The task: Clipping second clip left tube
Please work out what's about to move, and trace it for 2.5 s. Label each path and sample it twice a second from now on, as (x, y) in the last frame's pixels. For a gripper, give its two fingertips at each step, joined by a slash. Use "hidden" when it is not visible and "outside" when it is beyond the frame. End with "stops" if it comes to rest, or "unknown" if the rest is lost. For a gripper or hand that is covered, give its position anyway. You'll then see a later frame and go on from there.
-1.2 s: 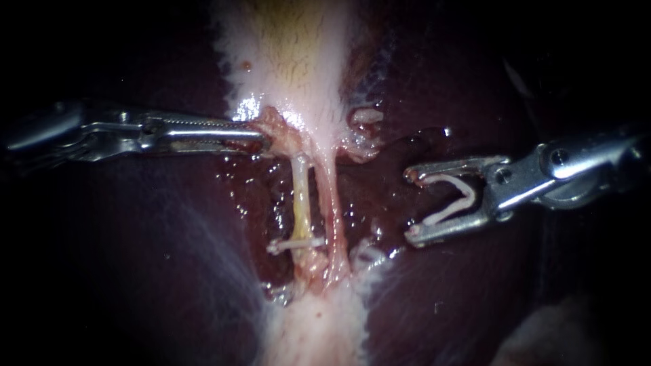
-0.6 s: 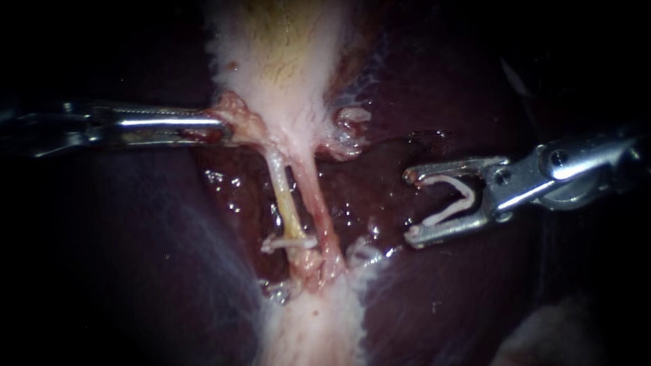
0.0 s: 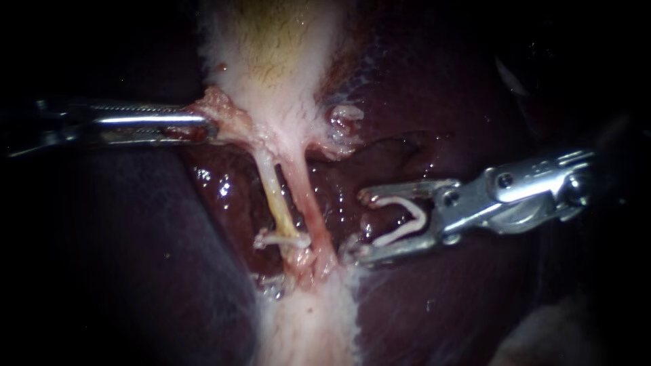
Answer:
white surgical clip: (399, 220) (362, 224) (325, 229) (309, 221) (287, 244) (276, 268)
yellowish tissue tube: (277, 200) (277, 201) (278, 201) (276, 201) (272, 206) (268, 218)
right gripper: (361, 196)/(356, 256) (329, 202)/(322, 258) (296, 207)/(289, 259) (290, 199)/(276, 249) (260, 224)/(253, 279) (241, 249)/(238, 305)

